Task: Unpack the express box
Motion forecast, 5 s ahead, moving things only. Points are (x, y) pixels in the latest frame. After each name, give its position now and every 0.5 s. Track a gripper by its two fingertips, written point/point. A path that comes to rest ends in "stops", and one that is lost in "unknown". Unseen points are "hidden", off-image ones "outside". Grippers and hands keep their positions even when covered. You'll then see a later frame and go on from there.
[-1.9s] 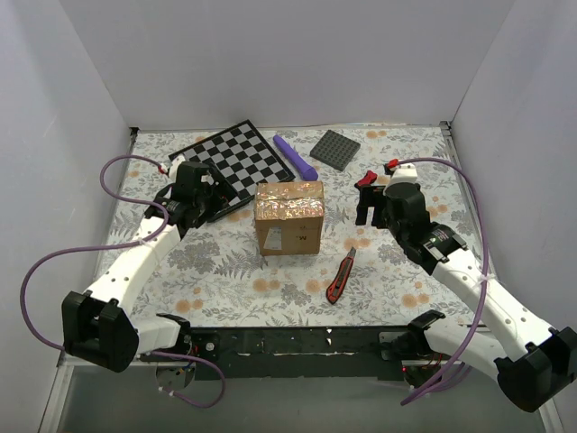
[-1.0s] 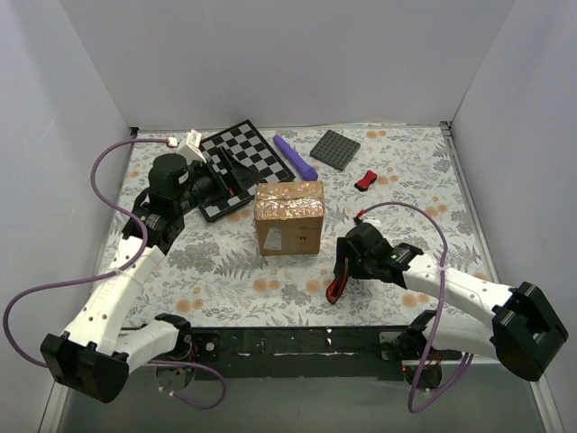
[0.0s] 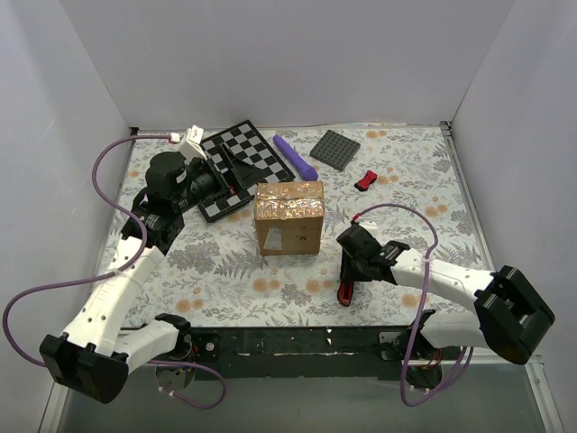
red and black utility knife: (348, 279) (349, 256) (349, 233) (349, 222) (348, 223) (338, 215) (312, 185) (301, 187) (297, 187) (293, 185) (284, 188)
robot's left gripper: (246, 182)/(266, 172) (277, 149)/(293, 141) (327, 172)/(346, 174) (336, 191)/(359, 194) (344, 197)/(349, 198) (336, 193)/(340, 193) (298, 163)/(300, 162) (284, 170)/(285, 170) (280, 175)/(281, 175) (271, 171)/(271, 171) (276, 178)/(276, 178)
robot's right gripper: (343, 274)/(353, 274) (354, 217)/(365, 216) (344, 213)/(354, 207) (342, 214)/(351, 208) (340, 217)/(350, 211) (330, 216)/(358, 202) (333, 200)/(356, 197) (321, 190)/(336, 188) (311, 190)/(318, 185) (301, 189)/(305, 188) (295, 188)/(298, 187)

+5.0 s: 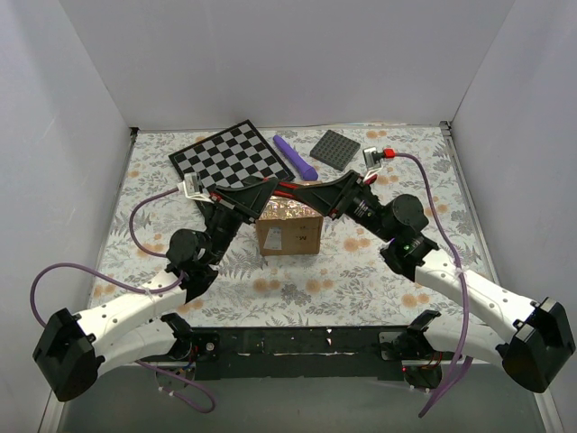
red and black utility knife: (283, 189) (285, 189) (283, 191) (282, 192) (286, 184) (287, 179) (282, 181) (283, 177) (307, 156) (330, 154) (333, 174)
robot's left gripper: (277, 178)/(277, 178) (274, 185)/(274, 186) (281, 193)/(281, 195) (285, 190)/(285, 190) (277, 180)/(278, 180) (280, 179)/(280, 179) (285, 182)/(285, 182) (281, 184)/(282, 183) (248, 199)/(255, 192) (240, 213)/(263, 203) (239, 215)/(265, 207)
robot's right gripper: (295, 188)/(297, 187) (293, 187)/(294, 187) (290, 188)/(292, 187) (291, 191)/(292, 188) (295, 191)/(298, 188) (292, 178)/(293, 177) (288, 174)/(288, 174) (288, 178)/(288, 178) (311, 133)/(314, 132) (329, 144)/(335, 144) (326, 166)/(332, 165)

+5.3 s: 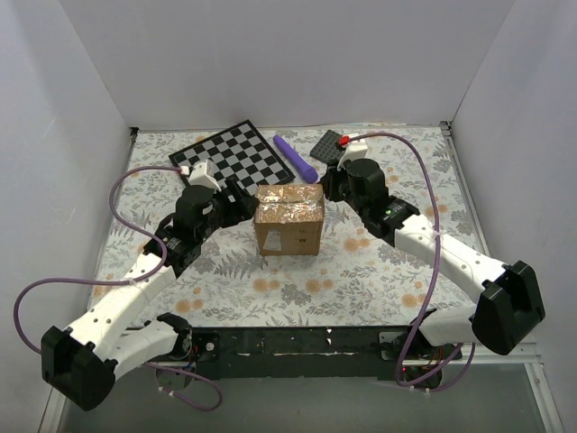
taped cardboard box: (289, 219) (289, 222) (289, 223) (291, 224) (295, 225) (298, 226) stops
red and black utility knife: (331, 183) (333, 190) (335, 193) (333, 192) (326, 184) (316, 179) (295, 193) stops
robot's left gripper: (239, 205)/(258, 200) (249, 204)/(268, 202) (252, 210)/(264, 210) (256, 208)/(262, 207) (261, 208)/(266, 208) (264, 207)/(269, 207) stops
robot's right gripper: (323, 178)/(328, 177) (325, 186)/(331, 184) (326, 188)/(332, 186) (329, 191)/(334, 190) (335, 182)/(341, 181) (313, 172)/(318, 168) (287, 188)/(291, 182) (286, 183)/(290, 178) (287, 183)/(291, 178) (286, 188)/(291, 183) (287, 189)/(291, 184)

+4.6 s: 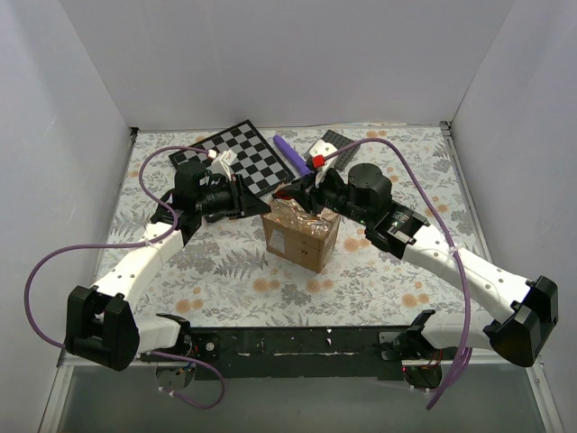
red and black utility knife: (295, 191) (297, 193) (300, 196) (308, 202) stops
robot's right gripper: (286, 188)/(291, 183) (287, 190)/(292, 185) (292, 193)/(296, 188) (298, 196)/(302, 191) (303, 202)/(307, 198) (306, 203)/(310, 198) (305, 201)/(309, 196) stops

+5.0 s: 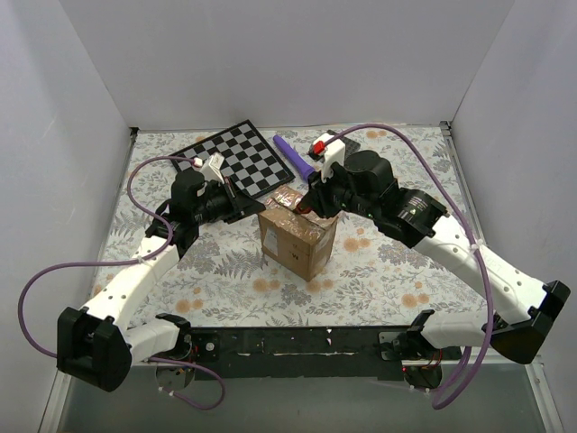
taped cardboard box: (298, 232) (296, 232) (296, 233) (295, 233) (295, 234) (295, 234) (294, 234) (293, 232) (290, 228) (287, 223) (285, 221)
red and black utility knife: (312, 203) (322, 207) (325, 212) (331, 215) (336, 217) (339, 222) (341, 223) (343, 227) (348, 236) (352, 245) (354, 242)
robot's left gripper: (261, 205)/(262, 204) (259, 205)/(261, 204) (259, 205)/(261, 204) (258, 206)/(259, 206) (258, 207)/(259, 206) (258, 207)/(259, 206) (257, 207)/(259, 206) (257, 207)/(258, 206) (256, 207)/(257, 206) (251, 203)/(253, 203) (241, 196)/(243, 195)
robot's right gripper: (304, 198)/(309, 194) (314, 201)/(319, 196) (318, 206)/(323, 202) (323, 210)/(328, 205) (329, 214)/(333, 209) (332, 219)/(337, 214) (335, 222)/(339, 217) (340, 227)/(345, 222) (343, 232)/(348, 228) (346, 239)/(350, 234) (359, 246)/(364, 241)

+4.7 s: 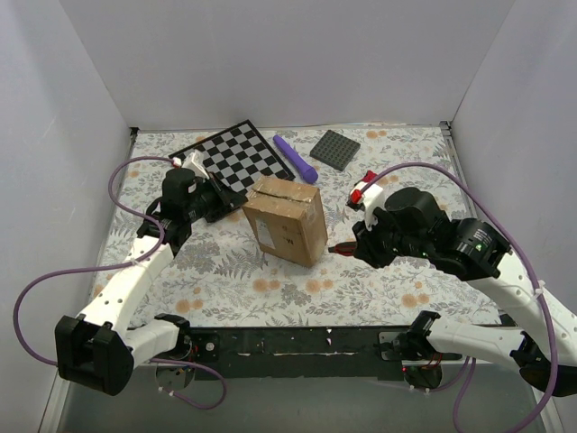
red and black utility knife: (354, 249) (354, 237) (354, 225) (345, 215) (344, 207) (366, 204) (352, 203) (330, 207) (320, 215) (319, 210) (318, 209)
robot's left gripper: (243, 198)/(245, 197) (243, 197)/(248, 194) (235, 198)/(248, 189) (238, 207)/(247, 199) (240, 215)/(251, 206) (243, 166)/(254, 155) (301, 172)/(309, 164) (290, 155)/(298, 159) (312, 190)/(308, 200) (316, 209)/(311, 217) (311, 217)/(310, 219)
robot's right gripper: (354, 252)/(359, 247) (363, 225)/(369, 222) (359, 213)/(366, 213) (341, 218)/(347, 217) (338, 210)/(344, 209) (369, 203)/(375, 203) (360, 212)/(364, 212) (338, 214)/(342, 211) (322, 220)/(327, 218) (320, 214)/(325, 212) (322, 214)/(327, 211)

